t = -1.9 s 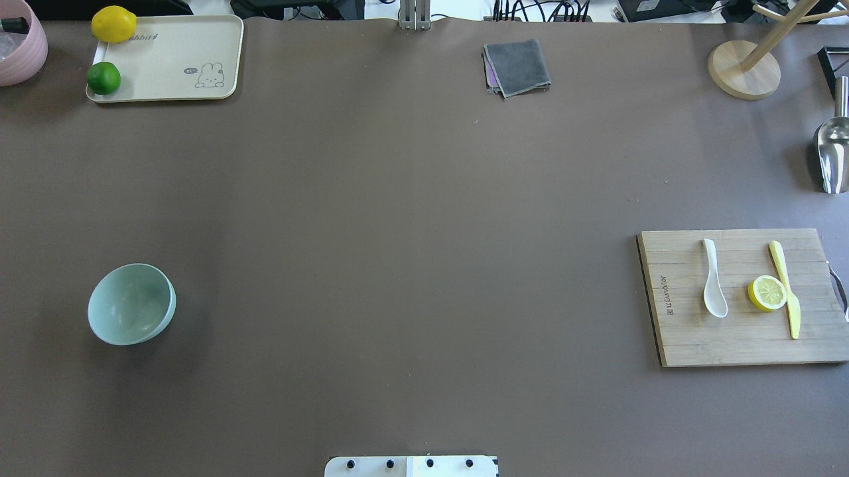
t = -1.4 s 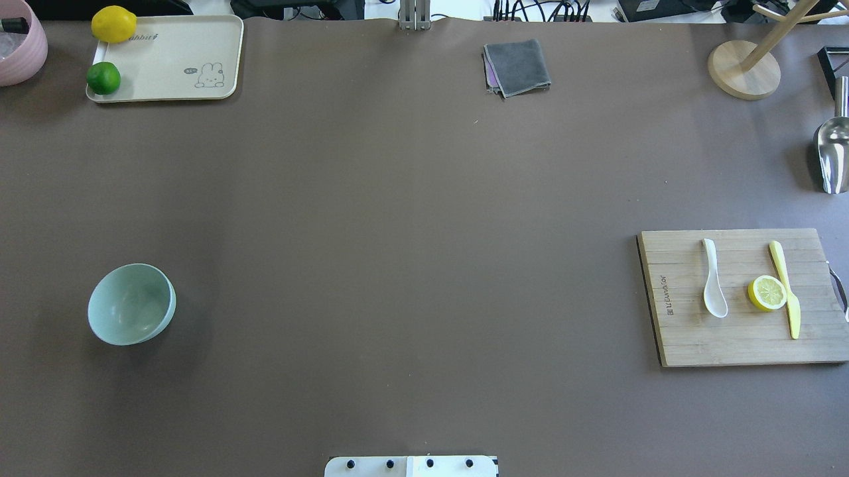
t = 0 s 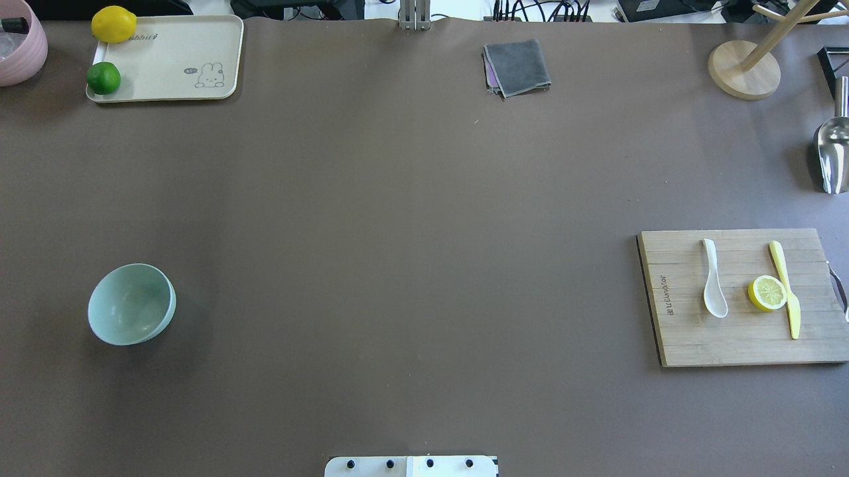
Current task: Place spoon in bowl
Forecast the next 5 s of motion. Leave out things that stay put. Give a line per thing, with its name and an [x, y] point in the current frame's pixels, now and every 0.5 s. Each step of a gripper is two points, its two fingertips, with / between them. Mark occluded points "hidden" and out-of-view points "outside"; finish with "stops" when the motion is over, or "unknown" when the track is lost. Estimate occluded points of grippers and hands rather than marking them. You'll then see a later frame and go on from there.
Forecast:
light green bowl: [131, 303] [131, 303] [131, 303] [131, 303] [131, 303] [131, 303] [131, 303] [137, 306] [161, 291] [221, 241] [306, 189]
robot's left gripper: outside outside outside outside [15, 201]/[50, 207] [90, 246]/[126, 248] [102, 270]/[139, 272] [117, 284]/[141, 286] [134, 286]/[135, 286] [196, 246]/[198, 246] [287, 191]/[289, 190]
robot's right gripper: outside outside outside outside [823, 155]/outside [814, 163]/outside [812, 165]/outside [804, 170]/outside [794, 172]/[842, 174] [760, 174]/[809, 177] [711, 180]/[764, 185]

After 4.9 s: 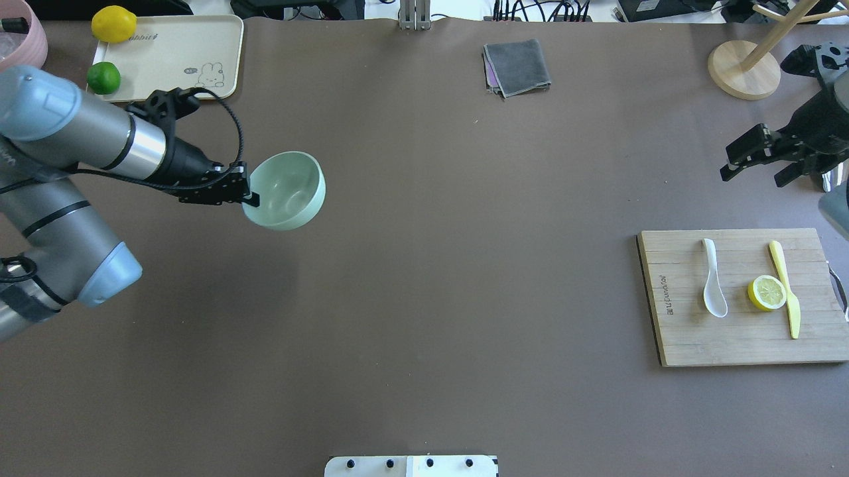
light green bowl: [284, 191] [367, 185] [389, 200] [395, 216] stops
robot's left gripper: [266, 197]/[268, 196] [343, 199]/[345, 198] [359, 215]/[361, 215] [354, 219]/[372, 216] [325, 194]/[371, 187] [305, 164]/[351, 158] [302, 160]/[348, 155] stops
robot's right gripper: [719, 178]/[771, 183] [705, 185]/[759, 190] [707, 189]/[761, 194] [706, 190]/[760, 195] [701, 204]/[755, 208] [696, 224]/[750, 226] [695, 245]/[747, 249] [690, 256]/[741, 261] [689, 257]/[741, 261] [693, 262]/[733, 266] [704, 264]/[713, 265]

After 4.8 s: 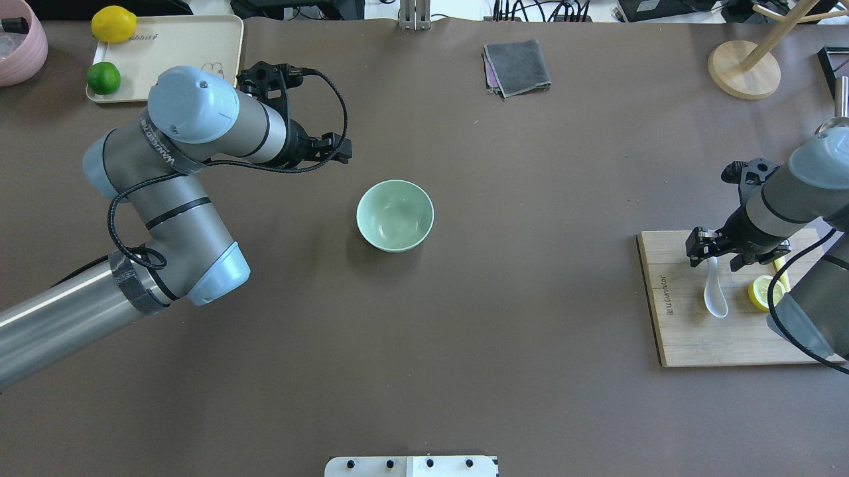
white ceramic spoon: [714, 281] [703, 274] [664, 243] [608, 203] [528, 171] [456, 172] [421, 183] [408, 195] [397, 205] stops
robot's left gripper: [296, 162]/[343, 157] [296, 162]/[342, 158] [270, 140]/[316, 143] [197, 93]/[244, 105] [119, 95]/[168, 105] [80, 92]/[130, 100] [73, 90]/[124, 98] [75, 92]/[125, 99] [76, 93]/[126, 100] [76, 94]/[125, 101] outside/[50, 85]
robot's right gripper: [694, 263]/[730, 266] [698, 261]/[707, 262] [666, 231]/[675, 232] [607, 177]/[616, 179] [522, 144]/[532, 145] [450, 145]/[459, 146] [410, 167]/[419, 168] [400, 178]/[409, 179] [391, 184]/[402, 184] [370, 171]/[418, 175] [471, 160]/[526, 158]

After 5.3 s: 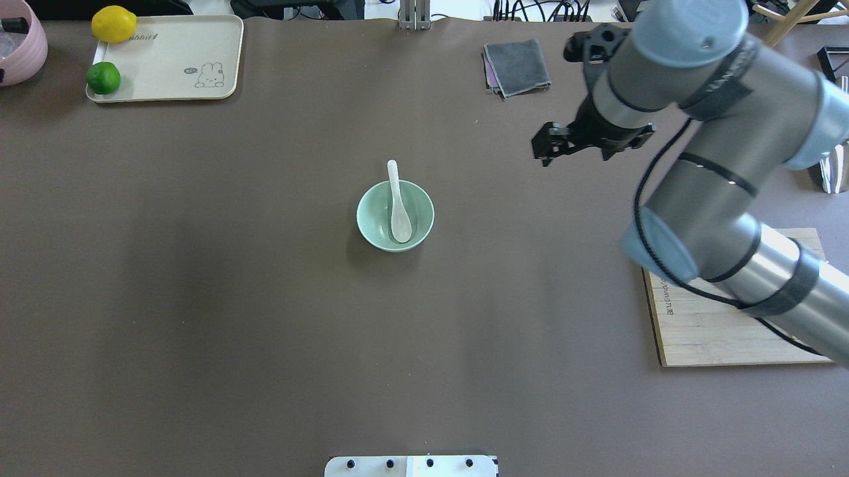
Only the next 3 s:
robot's right gripper: [595, 161]/[650, 153] [762, 151]/[815, 141] outside outside outside outside outside

